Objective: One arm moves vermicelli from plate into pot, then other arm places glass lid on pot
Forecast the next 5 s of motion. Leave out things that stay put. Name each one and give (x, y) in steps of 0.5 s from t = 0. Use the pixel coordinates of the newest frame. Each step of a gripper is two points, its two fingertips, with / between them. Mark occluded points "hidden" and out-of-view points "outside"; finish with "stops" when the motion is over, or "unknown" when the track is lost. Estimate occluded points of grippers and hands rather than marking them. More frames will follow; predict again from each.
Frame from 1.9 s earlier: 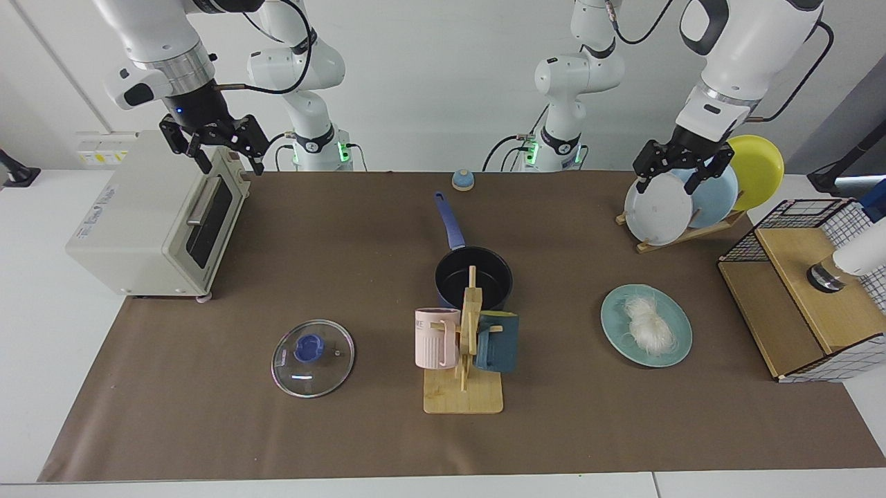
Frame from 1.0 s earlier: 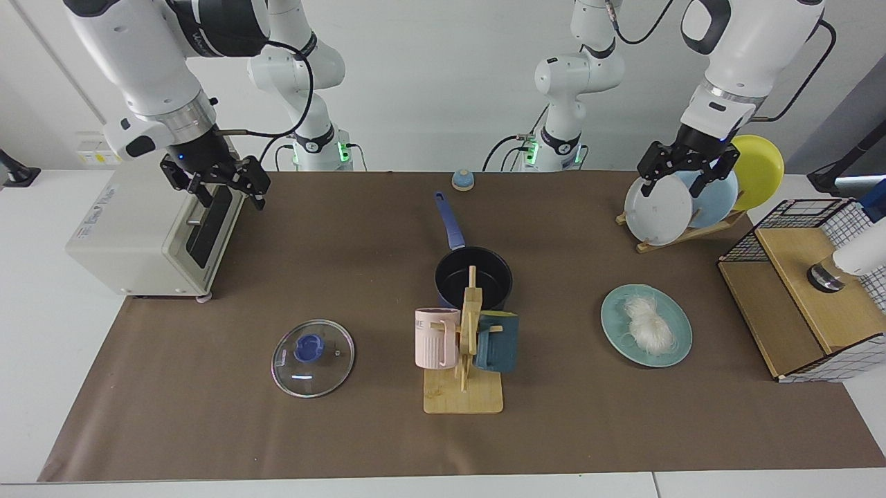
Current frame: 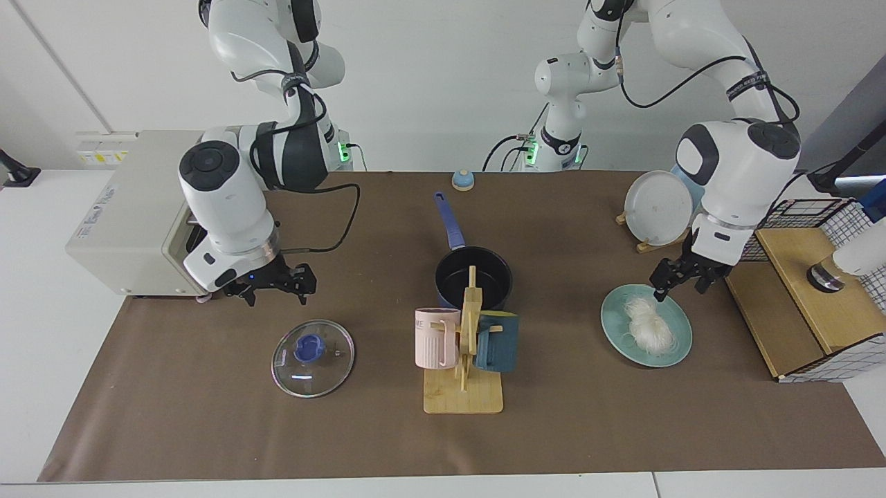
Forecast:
glass lid with blue knob: (313, 358) (313, 358) (313, 358) (311, 358) (308, 353) (300, 333) (283, 303) (274, 287) (281, 283) (294, 273) (357, 254)
white vermicelli bundle: (648, 325) (648, 325) (648, 325) (649, 322) (641, 305) (587, 273) (505, 265) (472, 281) stops
robot's left gripper: (660, 298)/(698, 290) (638, 331)/(672, 321) (629, 337)/(662, 328) (632, 339)/(658, 332) (636, 324)/(652, 320) (584, 271)/(600, 268) (474, 267)/(490, 265) (459, 287)/(474, 286) (458, 288)/(473, 286) (457, 289)/(491, 286) (523, 257)/(563, 253)
robot's right gripper: (256, 303)/(303, 302) (273, 337)/(318, 334) (286, 356)/(329, 352) (289, 360)/(330, 356) (301, 361)/(323, 359) (291, 337)/(312, 335) (277, 306)/(298, 303) (265, 292)/(286, 289) (272, 290)/(293, 286) (286, 279)/(306, 277) (346, 259)/(365, 259)

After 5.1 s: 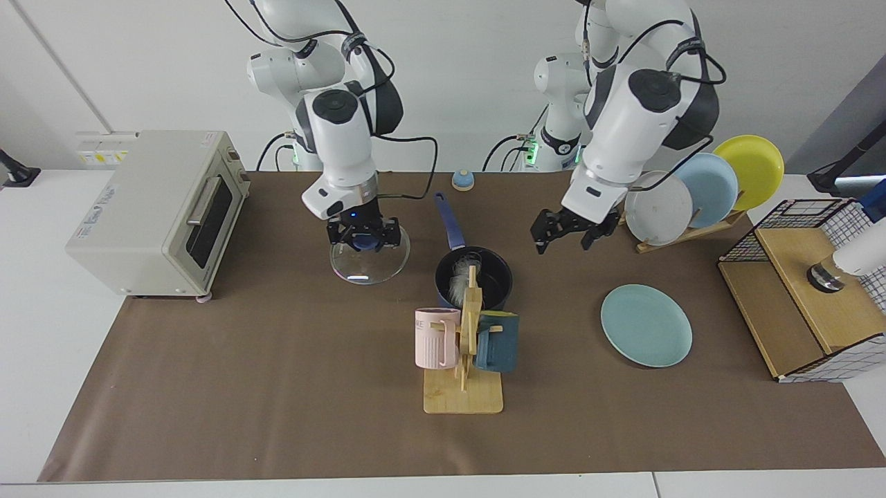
glass lid with blue knob: (368, 250) (432, 243) (470, 261) (472, 274) stops
robot's left gripper: (539, 251)/(580, 247) (650, 207)/(695, 205) stops
robot's right gripper: (359, 255)/(377, 256) (422, 243)/(440, 247) (464, 260)/(481, 264) (463, 275)/(480, 280) (464, 276)/(481, 281) (464, 279)/(480, 284) (463, 279)/(480, 285) (457, 276)/(490, 287) (458, 252)/(498, 264) (403, 234)/(448, 241) (307, 231)/(354, 234)

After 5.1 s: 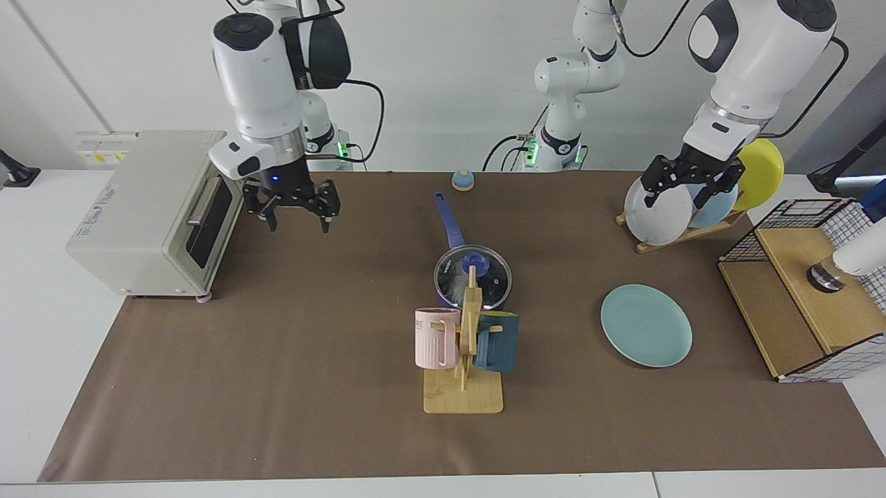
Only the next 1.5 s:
robot's right gripper: (281, 229)/(329, 231) (212, 201)/(263, 201) (181, 172)/(233, 173) (176, 175)/(228, 176)

